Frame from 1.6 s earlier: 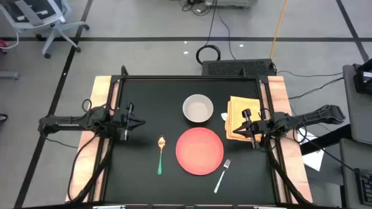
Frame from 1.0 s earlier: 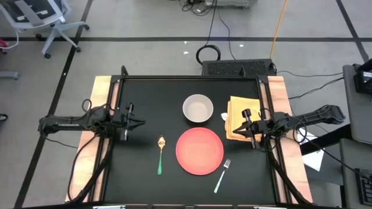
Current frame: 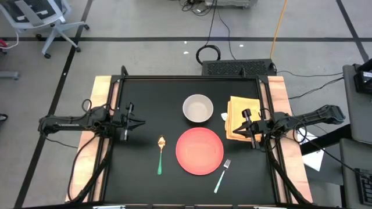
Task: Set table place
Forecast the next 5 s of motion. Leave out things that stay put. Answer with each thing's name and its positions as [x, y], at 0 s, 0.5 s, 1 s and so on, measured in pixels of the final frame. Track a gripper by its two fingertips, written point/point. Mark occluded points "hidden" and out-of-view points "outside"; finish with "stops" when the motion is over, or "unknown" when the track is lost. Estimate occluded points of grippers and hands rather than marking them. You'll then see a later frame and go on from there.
right gripper: [233, 131]/[233, 132] [233, 131]/[233, 132] [233, 131]/[233, 132] [233, 131]/[233, 132] [233, 131]/[233, 132] [233, 131]/[233, 132] [233, 131]/[233, 132] [233, 131]/[233, 132] [233, 131]/[233, 132] [233, 130]/[233, 132] [229, 120]/[230, 122]

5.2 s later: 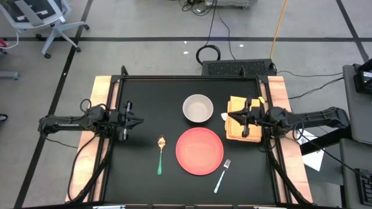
right gripper: [227, 113]/[227, 115] [220, 107]/[220, 108] [213, 100]/[213, 102] [209, 95]/[209, 97] [209, 93]/[209, 95] [208, 92]/[207, 97] [209, 90]/[206, 99] [209, 90]/[204, 99] [208, 91]/[203, 100] [207, 93]/[202, 101] [206, 95]/[202, 102]

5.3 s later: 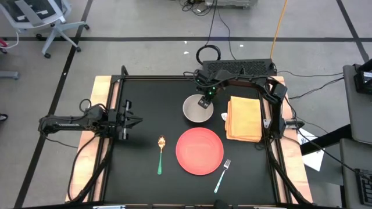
white bowl: [198, 109] [198, 109] [204, 107] [202, 106] [205, 116] [206, 126] [204, 136] [200, 142] [199, 146] stops
right gripper: [205, 96]/[203, 100] [205, 96]/[203, 99] [210, 93]/[209, 96] [209, 91]/[208, 94] [212, 101]/[211, 104] [213, 110]/[212, 113] [209, 119]/[209, 122] [205, 126]/[205, 129] [204, 129]/[203, 132] stops

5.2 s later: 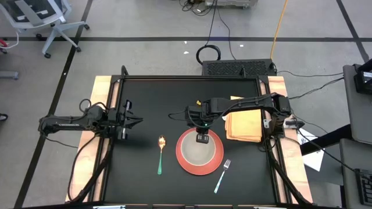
right gripper: [202, 132]/[202, 135] [202, 135]/[202, 138] [203, 135]/[203, 138] [204, 134]/[204, 137] [205, 133]/[205, 136] [205, 132]/[205, 135] [205, 131]/[205, 135] [205, 129]/[205, 137] [204, 125]/[205, 135] [203, 121]/[205, 131] [199, 122]/[202, 128]

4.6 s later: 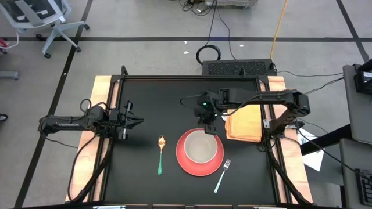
left gripper: [144, 119]/[144, 121] [145, 120]/[145, 121] [145, 118]/[145, 120] [145, 116]/[145, 117] [145, 116]/[145, 117] [145, 116]/[145, 117] [145, 116]/[145, 117] [147, 118]/[147, 120] [150, 121]/[150, 122] [152, 124]/[152, 125] [153, 129]/[153, 131]
right gripper: [203, 120]/[205, 130] [198, 122]/[201, 128] [206, 125]/[207, 127] [212, 127]/[212, 129] stops

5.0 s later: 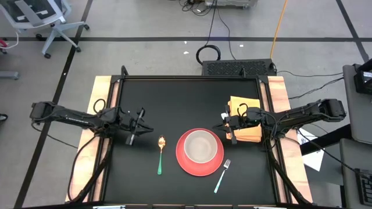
left gripper: [153, 129]/[153, 131] [158, 134]/[157, 136] [164, 144]/[164, 146] [166, 144]/[165, 145] [167, 143]/[166, 145] [166, 142]/[166, 144] stops
right gripper: [212, 127]/[213, 129] [212, 127]/[213, 129] [212, 127]/[213, 129] [212, 127]/[213, 129] [212, 128]/[213, 130] [213, 130]/[214, 132] [214, 133]/[214, 134] [215, 141]/[216, 143] [218, 153]/[219, 154] [221, 161]/[222, 163] [226, 168]/[227, 170]

